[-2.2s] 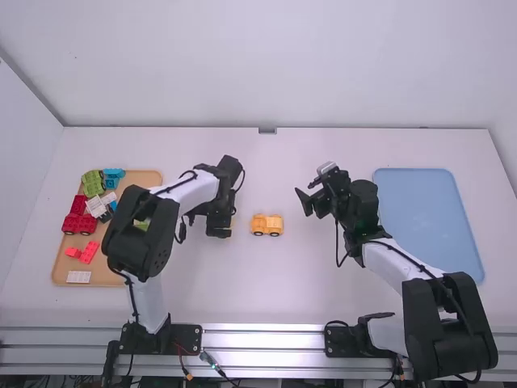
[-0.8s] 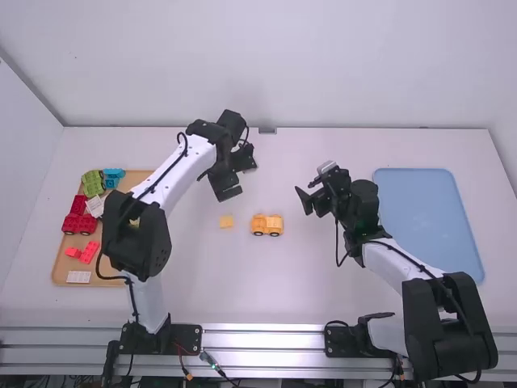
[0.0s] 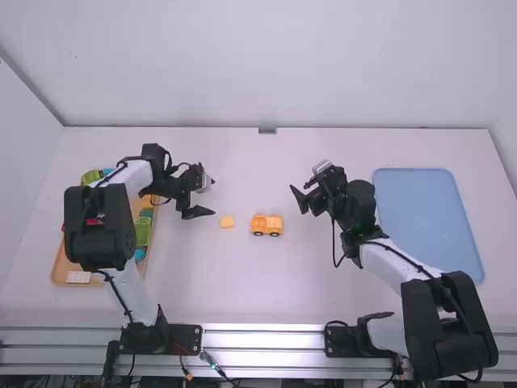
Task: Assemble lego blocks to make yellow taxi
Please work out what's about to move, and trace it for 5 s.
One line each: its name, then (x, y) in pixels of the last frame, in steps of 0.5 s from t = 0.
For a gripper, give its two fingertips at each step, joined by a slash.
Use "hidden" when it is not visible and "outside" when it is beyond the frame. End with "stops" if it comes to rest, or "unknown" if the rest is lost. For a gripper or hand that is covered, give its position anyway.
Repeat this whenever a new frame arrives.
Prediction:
small yellow curved brick: (227, 221) (227, 221) (227, 221) (227, 221) (226, 220) (231, 219) (240, 216) (248, 217) (253, 218) stops
robot's left gripper: (215, 182)/(214, 211) (221, 192)/(223, 221) (227, 198)/(232, 226) (226, 211)/(230, 231) (227, 215)/(229, 226) (230, 216)/(231, 225) (237, 210)/(238, 219) (251, 216)/(251, 225) (256, 215)/(256, 225) stops
robot's right gripper: (291, 186)/(319, 166) (287, 195)/(310, 169) (286, 216)/(298, 187) (284, 217)/(295, 186) (284, 217)/(295, 186) (283, 224)/(293, 194) (273, 240)/(279, 209) (270, 236)/(274, 207) (269, 235)/(271, 206) (270, 236)/(271, 207) (268, 235)/(270, 211)

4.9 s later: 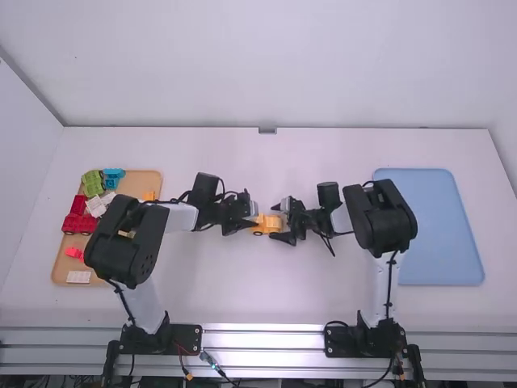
robot's left gripper: (256, 214)/(257, 223) (255, 217)/(256, 226) (255, 219)/(256, 228) (258, 220)/(258, 229) (255, 221)/(256, 230) (255, 221)/(255, 230) (256, 222)/(256, 230) (256, 217)/(256, 232) (256, 219)/(256, 237) (255, 218)/(255, 218) (257, 219)/(257, 219)
robot's right gripper: (270, 236)/(271, 209) (262, 236)/(262, 218) stops

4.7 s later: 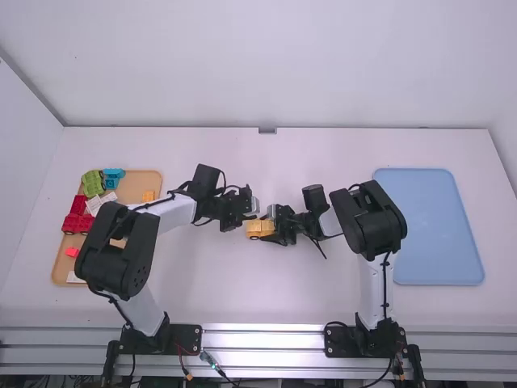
small yellow curved brick: (253, 226) (253, 227) (253, 227) (249, 228) (240, 229) (236, 228) (232, 227) stops
robot's left gripper: (256, 217)/(256, 217) (257, 219)/(257, 219) (259, 219)/(259, 219) (253, 218)/(253, 218) (256, 216)/(256, 216) (254, 202)/(259, 229) (239, 210)/(241, 239) (230, 209)/(230, 239) (234, 214)/(233, 233) (236, 220)/(235, 235) (236, 221)/(236, 231)

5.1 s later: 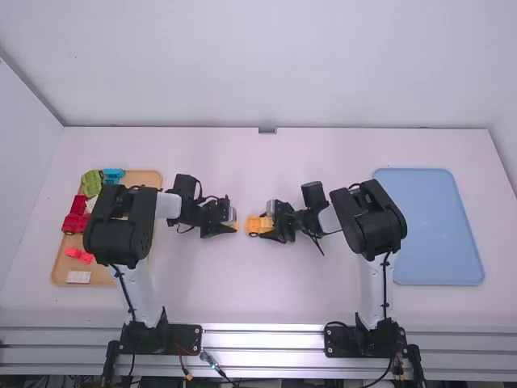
small yellow curved brick: (232, 225) (238, 216) (251, 219) (255, 221) stops
robot's left gripper: (236, 221)/(236, 230) (241, 213)/(241, 222) (254, 216)/(254, 224) (261, 217)/(260, 226) (257, 216)/(258, 225) (260, 217)/(260, 225) (261, 212)/(261, 230) (257, 211)/(257, 236) (258, 217)/(258, 217) (260, 222)/(260, 222) (260, 220)/(260, 220)

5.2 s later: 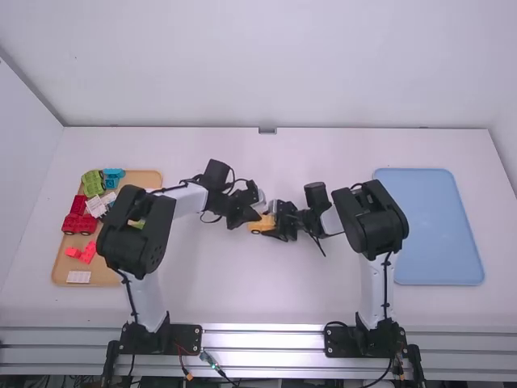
larger orange-yellow brick: hidden hidden (149, 199) (149, 199) (149, 199) (149, 199) (149, 199) (148, 199) (147, 200) (146, 199) (156, 191)
robot's left gripper: (260, 219)/(260, 219) (243, 165)/(252, 193) (187, 155)/(212, 165) (138, 174)/(170, 170) (118, 194)/(149, 188) (127, 194)/(149, 190) (132, 194)/(151, 192) (139, 197)/(155, 195) (140, 201)/(153, 199) (143, 198)/(149, 198) (143, 191)/(151, 190)
robot's right gripper: (262, 233)/(263, 216) (261, 233)/(263, 216) (267, 241)/(271, 214) (281, 227)/(288, 195) (283, 218)/(292, 187) stops

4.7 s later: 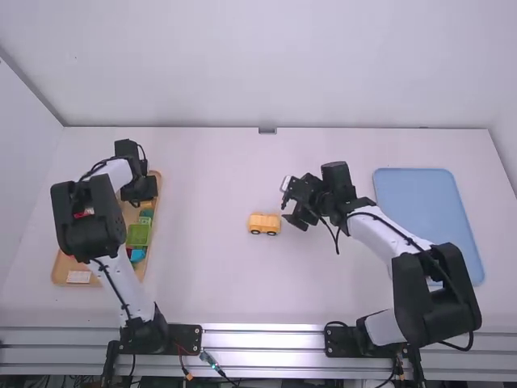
larger orange-yellow brick: (146, 199) (163, 186) (222, 217) (226, 222) stops
robot's left gripper: (142, 198)/(150, 197) (162, 179)/(170, 181) (220, 213)/(222, 220) (230, 216)/(229, 224) (231, 210)/(229, 237) (225, 197)/(226, 228) (227, 198)/(228, 228) (227, 200)/(230, 228) (226, 204)/(230, 233) (228, 214)/(230, 232) (228, 216)/(229, 231)
robot's right gripper: (282, 216)/(294, 185) (283, 216)/(294, 186) (283, 217)/(294, 186) (284, 218)/(295, 188) (284, 219)/(295, 189) (277, 218)/(285, 186) (267, 230)/(270, 201) (267, 233)/(270, 203) (264, 235)/(266, 205) stops

